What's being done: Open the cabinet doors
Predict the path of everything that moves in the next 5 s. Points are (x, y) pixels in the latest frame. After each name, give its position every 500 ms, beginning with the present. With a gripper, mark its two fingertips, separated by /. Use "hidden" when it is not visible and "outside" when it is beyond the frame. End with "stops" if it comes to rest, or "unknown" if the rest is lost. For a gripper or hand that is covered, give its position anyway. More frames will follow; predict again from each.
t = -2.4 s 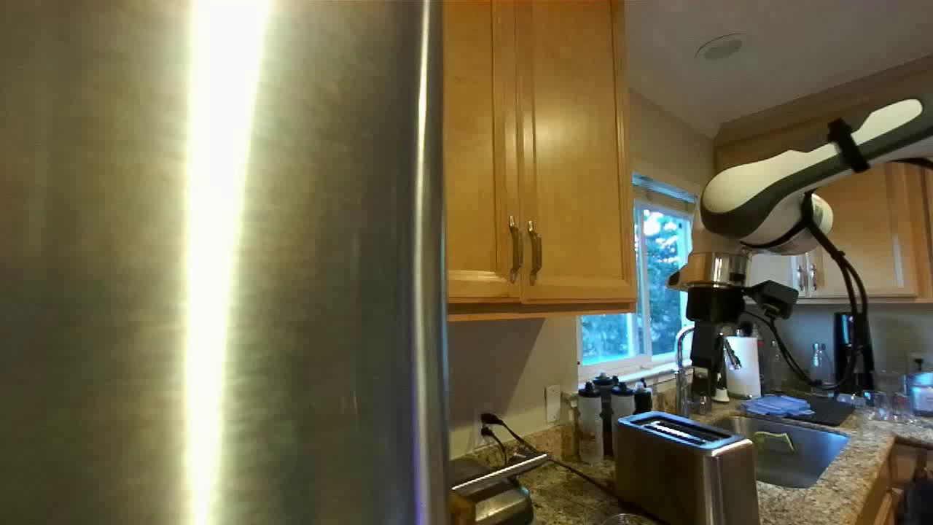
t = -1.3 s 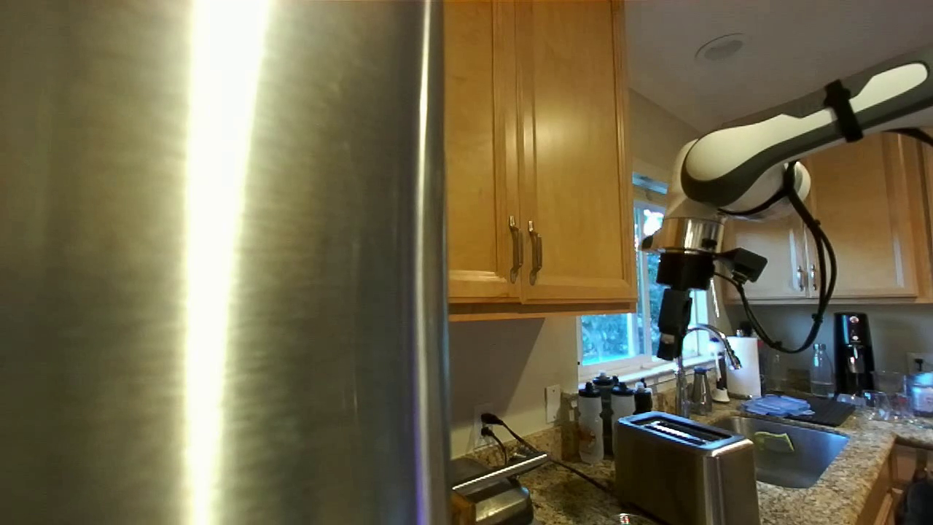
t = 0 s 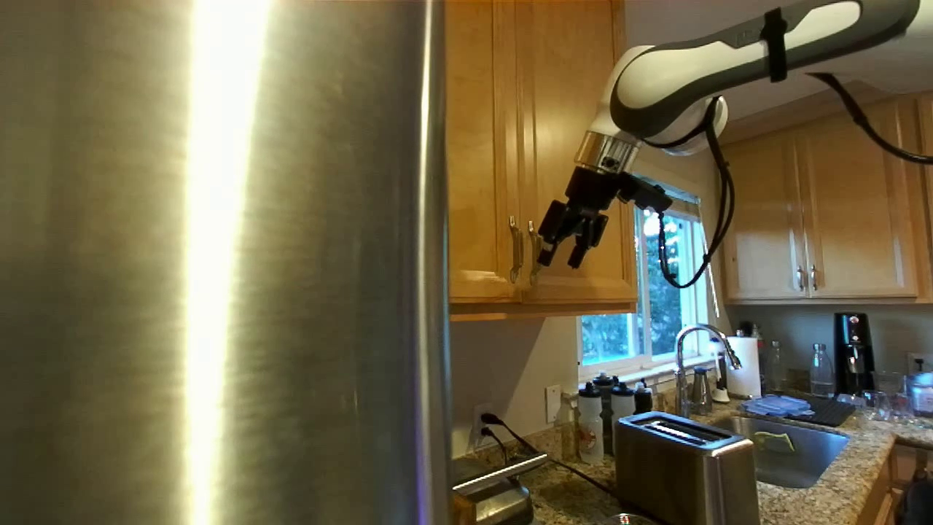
wooden cabinet door: (478, 149) (478, 149) (478, 149) (478, 149) (478, 149) (478, 149) (478, 149) (478, 149) (478, 149) (483, 148) (499, 146)
gripper: (572, 266)/(545, 265) (551, 260)/(522, 257) (526, 260)/(511, 258) (530, 257)/(515, 257) (539, 255)/(513, 257) (539, 256)/(515, 259) (532, 259)/(505, 262) (523, 260)/(505, 260) (522, 259)/(516, 259) (528, 259)/(522, 259) (566, 252)/(562, 253)

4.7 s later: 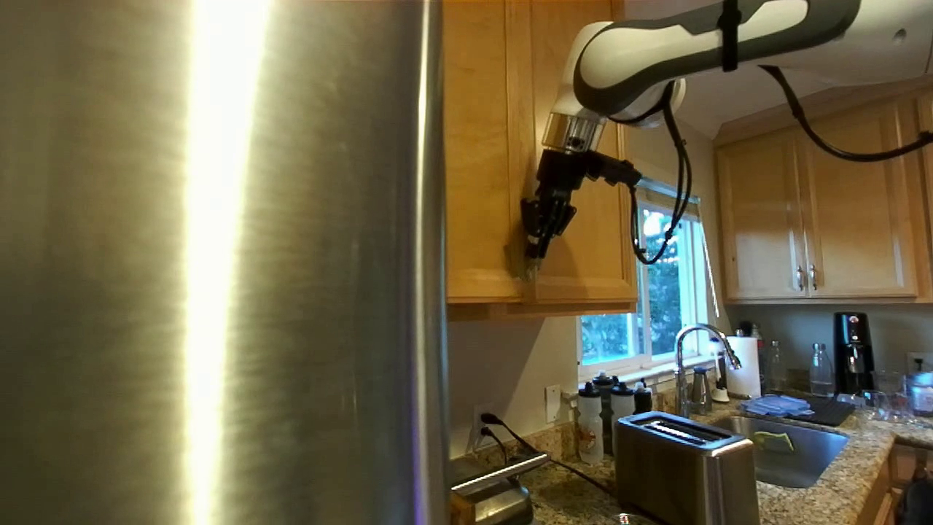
wooden cabinet door: (485, 147) (505, 146) (522, 144) (515, 145) (509, 145) (503, 146) (500, 147) (496, 147) (494, 147) (501, 147) (512, 146)
gripper: (538, 257)/(533, 257) (580, 249)/(577, 250) (613, 239)/(614, 241) (592, 242)/(595, 243) (629, 277)/(638, 274) (647, 271)/(643, 264) (602, 263)/(598, 264) (559, 263)/(564, 262) (540, 257)/(552, 256) (558, 259)/(575, 258) (584, 257)/(614, 259)

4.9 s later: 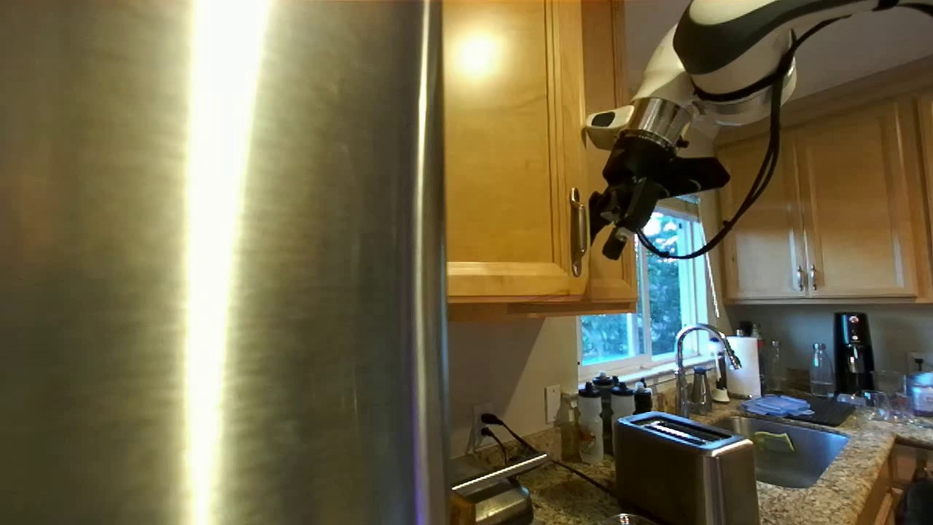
wooden cabinet door: (510, 146) (521, 144) (535, 143) (535, 143) (504, 143) (477, 145) (471, 146) stops
gripper: (580, 257)/(609, 259) (602, 253)/(651, 258) (630, 242)/(722, 248) (619, 253)/(738, 255) (557, 261)/(638, 260) (514, 291)/(550, 291) (529, 296)/(538, 291) (548, 283)/(535, 273) (551, 258)/(523, 246) (553, 247)/(520, 238) (556, 246)/(524, 238)

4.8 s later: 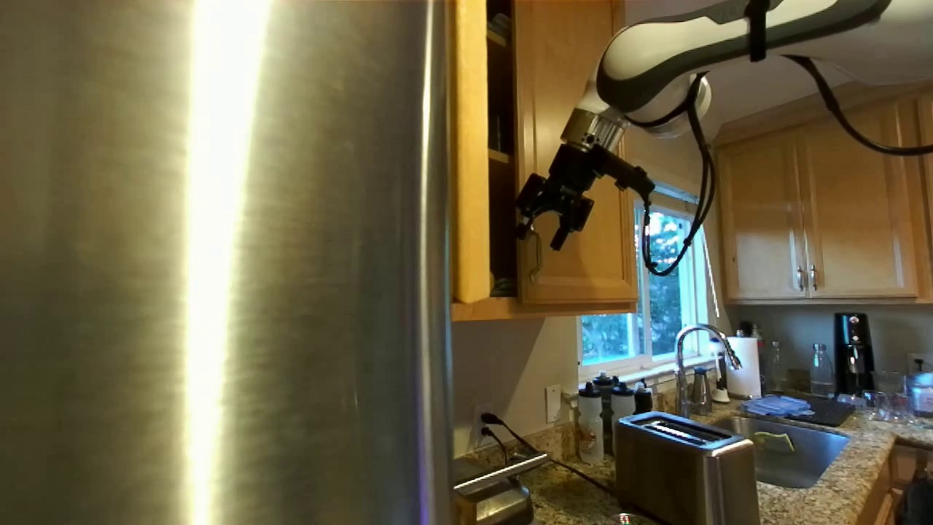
wooden cabinet door: (576, 150) (576, 150) (576, 150) (576, 150) (576, 150) (583, 150) (592, 150) (611, 148) (632, 147) (655, 147) (679, 147)
gripper: (553, 249)/(521, 239) (558, 241)/(527, 237) (549, 252)/(523, 255) (541, 259)/(530, 261) (539, 260)/(533, 261) (547, 260)/(541, 260) (576, 258)/(569, 258) (622, 256)/(615, 255) (663, 254)/(655, 253) (711, 253)/(702, 252) (775, 254)/(765, 252)

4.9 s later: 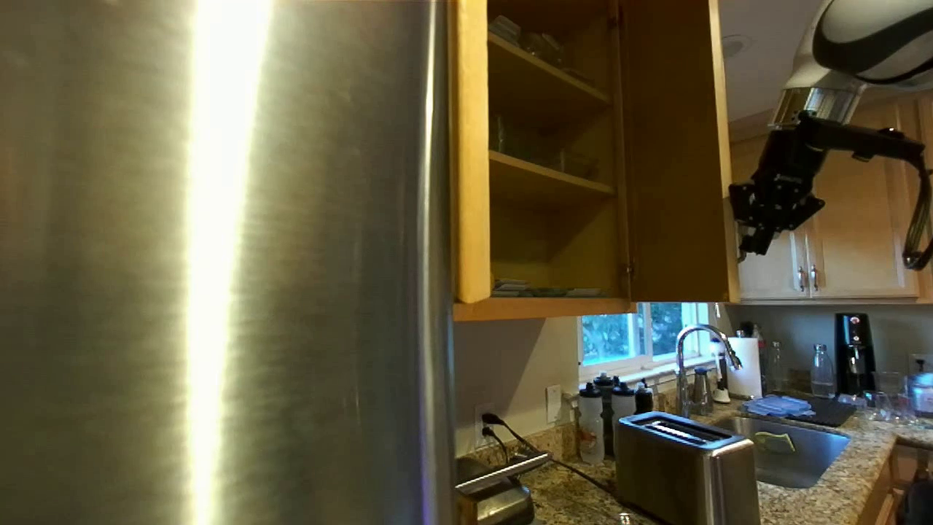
wooden cabinet door: (676, 147) (685, 147) (688, 147) (677, 147) (647, 148) (616, 149) (610, 149) (605, 149) (599, 149) (596, 149) (591, 149)
gripper: (759, 253)/(749, 251) (787, 256)/(777, 256) (807, 256)/(768, 266) (835, 239)/(781, 266) (795, 252)/(743, 274) (800, 255)/(748, 279) (826, 267)/(774, 291) (779, 233)/(730, 258) (694, 224)/(650, 248) (632, 226)/(585, 245) (610, 221)/(555, 231)

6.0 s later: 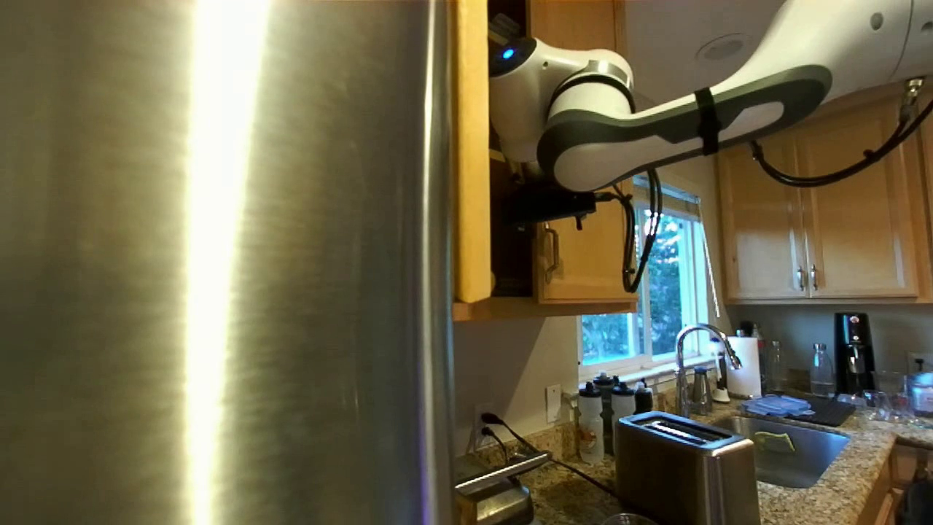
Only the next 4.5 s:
wooden cabinet door: (582, 150) (591, 149) (627, 148) (666, 147) (700, 147) (734, 147) stops
gripper: (576, 226)/(531, 234) (595, 226)/(549, 234) (666, 218)/(614, 229) (789, 219)/(726, 233) (869, 235)/(801, 249) (852, 239)/(787, 260) (812, 255)/(758, 280) (775, 278)/(734, 303) (743, 298)/(714, 318) (742, 300)/(714, 321)

